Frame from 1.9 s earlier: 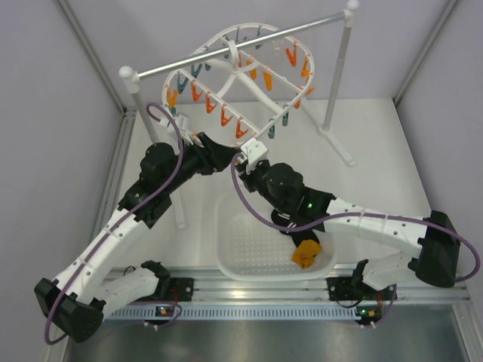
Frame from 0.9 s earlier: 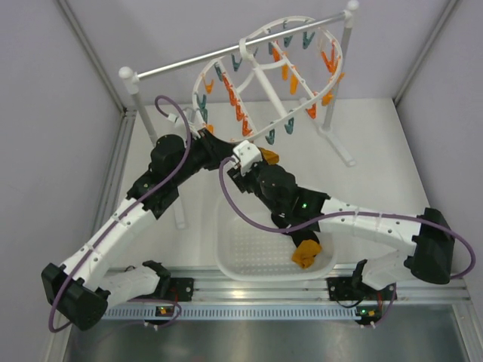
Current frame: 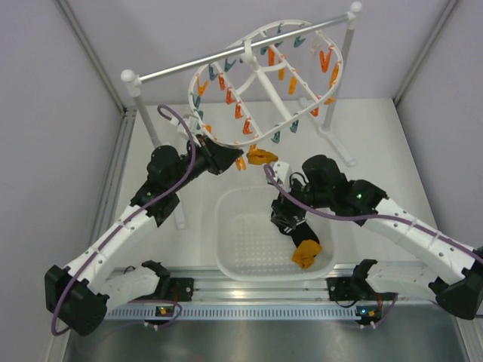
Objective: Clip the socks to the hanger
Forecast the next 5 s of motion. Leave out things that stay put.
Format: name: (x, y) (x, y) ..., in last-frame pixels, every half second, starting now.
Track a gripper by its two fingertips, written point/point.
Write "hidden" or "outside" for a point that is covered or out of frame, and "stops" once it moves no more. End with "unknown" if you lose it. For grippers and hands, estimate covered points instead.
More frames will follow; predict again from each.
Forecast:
orange sock: (262, 157) (266, 165) (265, 166) (258, 166) (258, 164) (262, 167) (261, 167) (257, 165) (259, 165) (257, 164) (256, 164)
orange sock: (306, 253) (306, 253) (310, 253) (280, 238) (268, 236) (264, 240) (261, 238) (255, 212) (256, 190) (253, 179) (250, 175)
robot's right gripper: (272, 219)/(278, 200) (281, 263)/(277, 243) (303, 270)/(297, 258) (269, 229)/(269, 228) (259, 231)/(258, 228) (264, 238)/(262, 220) (263, 239)/(262, 235) (258, 208)/(259, 207) (259, 192)/(259, 190) (253, 183)/(254, 181) (250, 179)/(251, 178)

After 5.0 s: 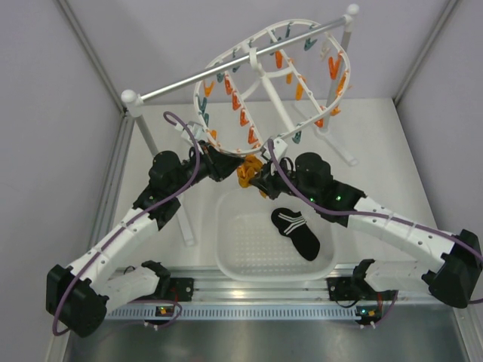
white round clip hanger: (272, 86) (263, 91) (249, 92) (248, 93) (251, 95) (250, 93) (251, 94) (251, 94) (247, 95) stops
orange sock: (256, 164) (255, 161) (260, 158) (267, 158) (266, 160) (267, 162) (269, 163) (271, 160) (279, 159) (290, 154) (295, 151)
orange sock: (250, 175) (250, 173) (248, 167) (249, 168) (248, 168) (247, 167) (249, 168) (251, 167) (258, 168) (272, 165) (279, 164)
robot's left gripper: (242, 158)/(244, 159) (239, 161)/(247, 164) (229, 158)/(241, 160) (224, 156)/(236, 159) (225, 167)/(233, 179) (221, 171)/(229, 180) (214, 168)/(225, 178) (216, 172)/(225, 181) (221, 164)/(229, 173) (212, 158)/(221, 165) (222, 153)/(231, 160)
robot's right gripper: (250, 179)/(251, 178) (247, 175)/(248, 174) (246, 181)/(253, 171) (278, 175)/(288, 164) (282, 172)/(292, 162) (286, 149)/(297, 141) (289, 136)/(301, 128) (296, 127)/(301, 124) (296, 129)/(297, 128) (303, 156)/(314, 146) (293, 170)/(300, 161)

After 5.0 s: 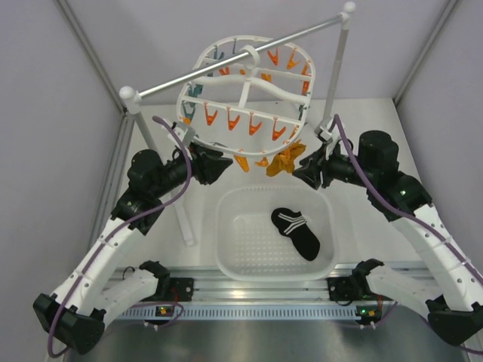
white round clip hanger: (246, 96) (245, 95) (246, 94) (245, 95) (246, 97) (247, 100) (244, 102) (241, 103) (237, 99) (243, 97) (240, 95)
orange sock: (295, 151) (291, 153) (289, 155) (285, 157) hidden hidden hidden hidden hidden hidden hidden
robot's left gripper: (223, 153)/(231, 159) (225, 153)/(234, 160) (224, 154)/(233, 160) (225, 154)/(234, 161) (224, 157)/(233, 164) (224, 177)/(232, 186) (243, 174)/(249, 183) (247, 163)/(253, 169) (237, 172)/(249, 179) (246, 182)/(258, 192) (245, 165)/(262, 170)
robot's right gripper: (292, 172)/(299, 162) (271, 183)/(277, 172) (268, 166)/(278, 154) (262, 163)/(270, 152) (258, 163)/(270, 148) (260, 161)/(264, 157) (255, 174)/(257, 170) (256, 170)/(259, 166) stops

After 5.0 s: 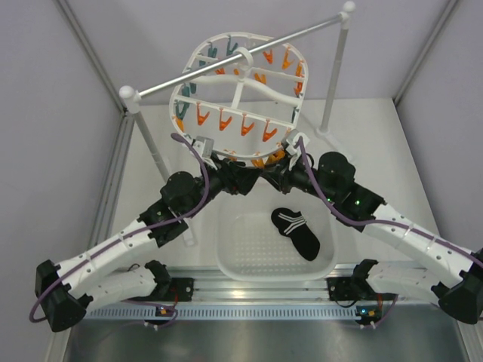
white round clip hanger: (239, 95) (245, 94) (246, 92) (262, 87) stops
orange sock: (277, 158) (276, 157) (276, 157) (272, 161) (268, 167) stops
black sock with white stripes: (302, 238) (302, 238) (302, 238) (302, 238) (302, 238) (302, 238) (296, 237) (287, 243) (282, 242) (279, 239) (277, 237)
black sock with white stripes: (288, 221) (288, 221) (288, 221) (288, 221) (288, 221) hidden hidden (263, 241) (260, 239) (257, 234) (256, 232)
robot's left gripper: (245, 163)/(262, 168) (247, 155)/(263, 157) (254, 157)/(264, 158) (254, 155)/(257, 155) stops
robot's right gripper: (259, 171)/(261, 167) (259, 170)/(262, 167) (259, 170)/(262, 166) (261, 187)/(274, 170) (275, 231)/(278, 210) (281, 236)/(283, 222) (278, 227)/(278, 225) (271, 248)/(265, 234) (269, 243)/(270, 229) (264, 236)/(269, 228) (261, 226)/(262, 225)

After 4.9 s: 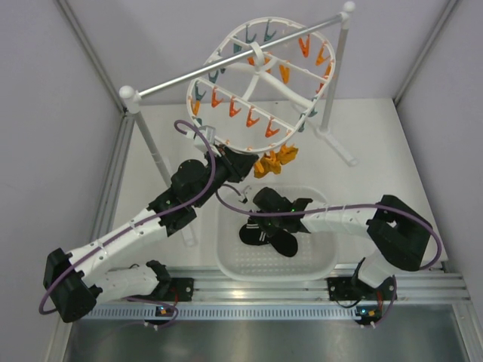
white round clip hanger: (261, 84) (262, 84) (262, 84) (263, 83) (264, 83) (266, 84) (268, 84) (268, 84) (252, 89) (248, 91) (252, 93)
orange sock: (288, 154) (288, 154) (288, 154) (287, 153) (287, 153) (287, 154) (289, 156) (290, 156) (293, 151) (301, 144) (305, 145)
orange sock: (269, 165) (269, 165) (269, 165) (268, 163) (268, 164) (269, 163) (271, 162) (272, 162) (278, 158) (292, 154) (297, 153)
black sock with white stripes: (277, 238) (276, 235) (277, 235) (276, 230) (272, 217) (268, 193) (267, 188) (267, 186) (273, 184) (277, 183) (274, 177)
robot's left gripper: (253, 155)/(256, 155) (254, 155)/(256, 155) (254, 155)/(256, 155) (257, 156)/(259, 155) (255, 156)/(257, 155) (256, 157)/(258, 157) (257, 159)/(259, 159) (256, 159)/(259, 159) (245, 165)/(253, 167) (229, 170)/(237, 175) (243, 167)/(252, 173)
robot's right gripper: (261, 228)/(262, 226) (256, 224)/(263, 217) (258, 219)/(259, 218) (266, 223)/(266, 222) (272, 209)/(273, 208) (270, 179)/(271, 178) (268, 177)/(269, 176) (267, 172)/(268, 171) (270, 167)/(271, 166) (277, 163)/(278, 162) (274, 159)/(275, 158)

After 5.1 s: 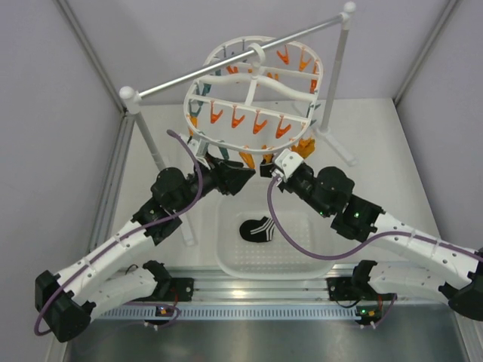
orange sock: (306, 146) (296, 149) (296, 149) (300, 147) (298, 144) (295, 148) (293, 157) (299, 151) (303, 146) (301, 144) (301, 148)
orange sock: (297, 153) (287, 155) (286, 155) (291, 153) (290, 151) (287, 154) (284, 166) (291, 159) (294, 153) stops
robot's left gripper: (243, 164)/(254, 170) (239, 158)/(252, 162) (233, 152)/(249, 158) (236, 148)/(251, 154) (241, 145)/(250, 149) (246, 148)/(250, 150) (247, 148)/(251, 150) (251, 149)/(255, 151) (252, 151)/(256, 152) (252, 152)/(256, 153) (247, 150)/(253, 152)
robot's right gripper: (273, 159)/(274, 158) (270, 160)/(271, 159) (271, 161)/(271, 160) (271, 163)/(272, 162) (271, 163)/(272, 162) (276, 159)/(278, 157) (275, 161)/(285, 149) (259, 169)/(262, 162) (258, 161)/(264, 152) (253, 161)/(260, 151) (252, 159)/(254, 155)

